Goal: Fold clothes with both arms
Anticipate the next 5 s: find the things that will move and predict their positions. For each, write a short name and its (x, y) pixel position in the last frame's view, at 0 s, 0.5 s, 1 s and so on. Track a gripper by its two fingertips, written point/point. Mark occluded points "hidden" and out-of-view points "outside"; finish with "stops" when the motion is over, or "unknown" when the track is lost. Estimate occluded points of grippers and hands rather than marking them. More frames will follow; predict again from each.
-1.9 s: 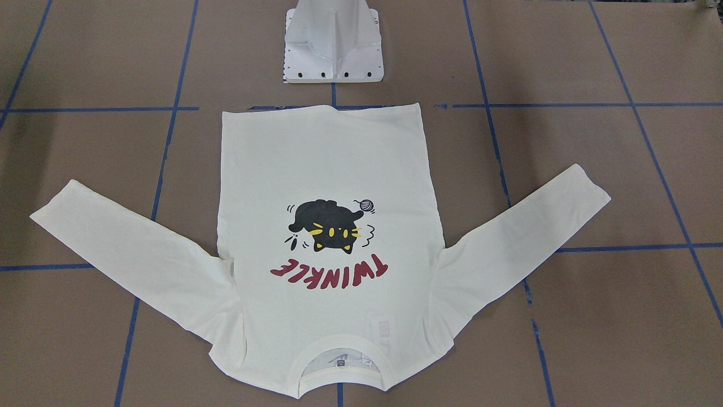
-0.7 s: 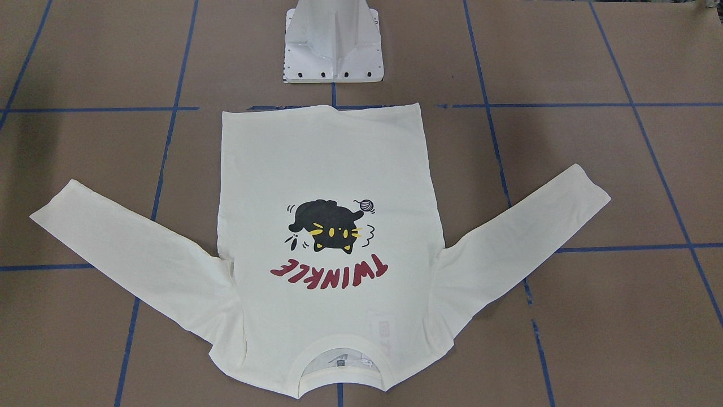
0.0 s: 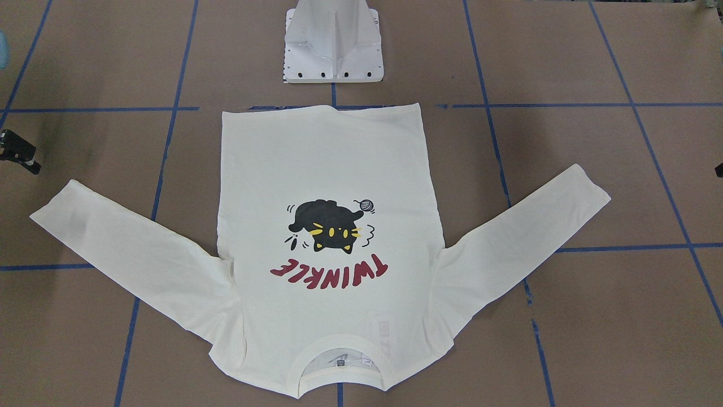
white long-sleeve cat shirt: (330, 250) (330, 250) (330, 250) (330, 250) (330, 250) (330, 250) (330, 250) (332, 250) (333, 251) (339, 251) (346, 251)
robot's right gripper: (36, 172)/outside (56, 194)/(15, 199) (68, 198)/(28, 203) (69, 197)/(29, 201) (70, 197)/(30, 201) (68, 200)/(37, 202) (65, 201)/(49, 203) (65, 200)/(64, 200) (100, 202)/(99, 203) (198, 232)/(198, 232) (329, 255)/(328, 256)

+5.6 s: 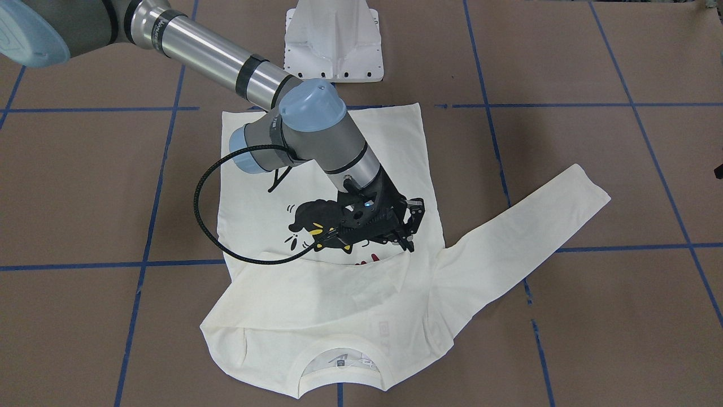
robot's left gripper: outside/(718, 176) outside/(718, 177) outside/(718, 178) outside/(709, 187) (690, 188)/(652, 187) (618, 169)/(590, 178) (615, 174)/(588, 185) (608, 185)/(582, 196) stops
robot's right gripper: (411, 249)/(410, 250) (449, 231)/(444, 233) (479, 212)/(450, 224) (468, 207)/(421, 217) (380, 215)/(330, 215) (229, 209)/(178, 213) (163, 203)/(111, 208) (151, 200)/(99, 206) stops

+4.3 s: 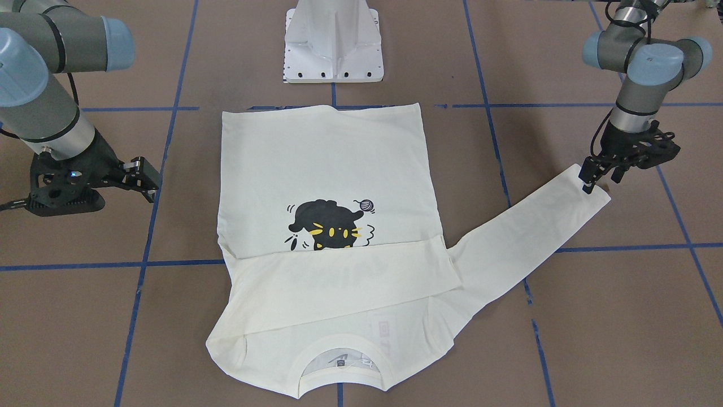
robot's left gripper: (614, 183)/(587, 192) (611, 184)/(585, 193) (608, 185)/(585, 193) (602, 188)/(589, 193) (595, 190)/(592, 191) (601, 188)/(587, 192) (609, 181)/(580, 191) (606, 181)/(576, 190) (599, 185)/(579, 191) (592, 187)/(583, 190) (581, 182)/(579, 183)

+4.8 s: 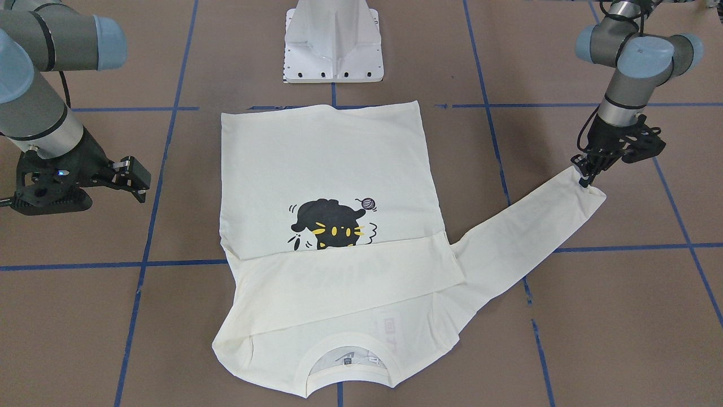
white long-sleeve cat shirt: (359, 249) (353, 250) (347, 251) (340, 251) stops
robot's left gripper: (584, 186)/(583, 187) (561, 176)/(560, 176) (482, 197)/(481, 197) (384, 215)/(382, 215) (290, 259)/(288, 259) (256, 257)/(255, 257) (253, 256)/(222, 257) (296, 246)/(251, 244) (384, 213)/(342, 208) (464, 163)/(422, 153) (471, 156)/(428, 145)
robot's right gripper: (142, 199)/(90, 204) (132, 193)/(80, 197) (108, 182)/(57, 184) (83, 180)/(33, 182) (77, 179)/(28, 181) (77, 179)/(28, 181) (79, 180)/(30, 182) (93, 174)/(46, 176) (165, 149)/(122, 148) (229, 126)/(193, 125) (240, 122)/(206, 121)

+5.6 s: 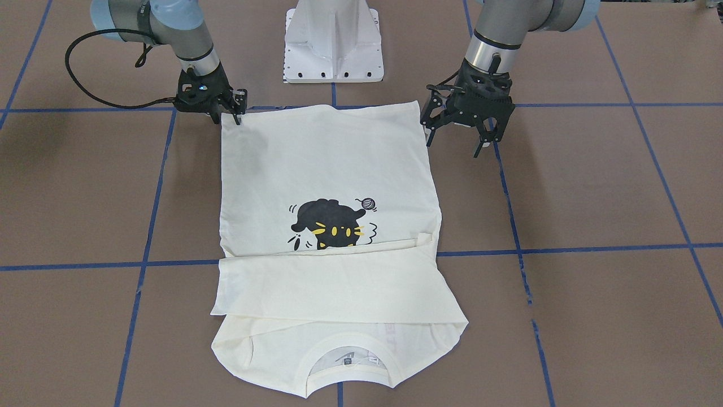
white long-sleeve cat shirt: (336, 251) (336, 251) (336, 251) (336, 251) (336, 251) (336, 251) (336, 250) (336, 249) (336, 248) (331, 218) (324, 179)
robot's left gripper: (472, 156)/(429, 146) (473, 157)/(430, 147) (454, 140)/(418, 139) (435, 110)/(404, 115) (431, 103)/(404, 108) (429, 105)/(405, 110) (424, 106)/(407, 110) (410, 106)/(409, 107) (412, 102)/(412, 102) (419, 77)/(418, 77) (410, 37)/(409, 37)
robot's right gripper: (239, 123)/(217, 122) (229, 123)/(228, 123) (232, 117)/(231, 117) (234, 116)/(233, 116) (234, 116)/(233, 116) (233, 117)/(232, 117) (233, 118)/(232, 118) (232, 118)/(231, 118) (231, 116)/(231, 116) (228, 90)/(227, 90) (226, 37)/(225, 37)

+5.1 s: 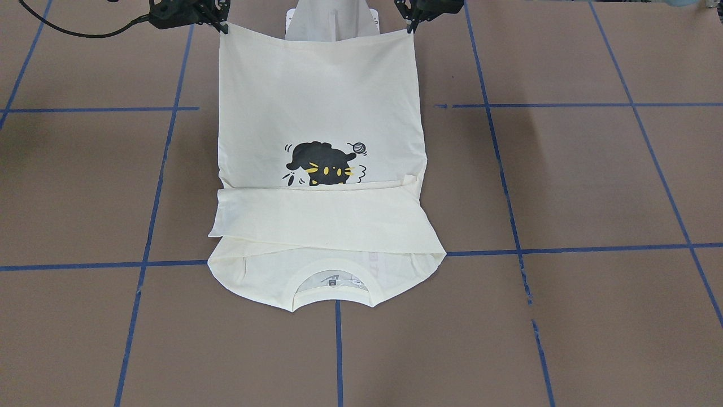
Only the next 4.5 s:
white long-sleeve cat shirt: (323, 172) (324, 185) (326, 198) (327, 212) (328, 226) stops
robot's left gripper: (410, 34)/(409, 34) (410, 34)/(409, 34) (428, 63)/(427, 63) (439, 119)/(438, 119) (453, 174)/(453, 174) (454, 219)/(453, 219) (447, 238)/(447, 238) (444, 250)/(443, 250) (445, 252)/(444, 252) (452, 247)/(433, 250)
robot's right gripper: (226, 33)/(225, 33) (228, 53)/(227, 53) (214, 104)/(213, 104) (202, 154)/(201, 154) (201, 206)/(200, 206) (201, 245)/(200, 245) (208, 265)/(207, 265) (211, 270)/(210, 269) (210, 271)/(208, 271) (228, 261)/(199, 255)

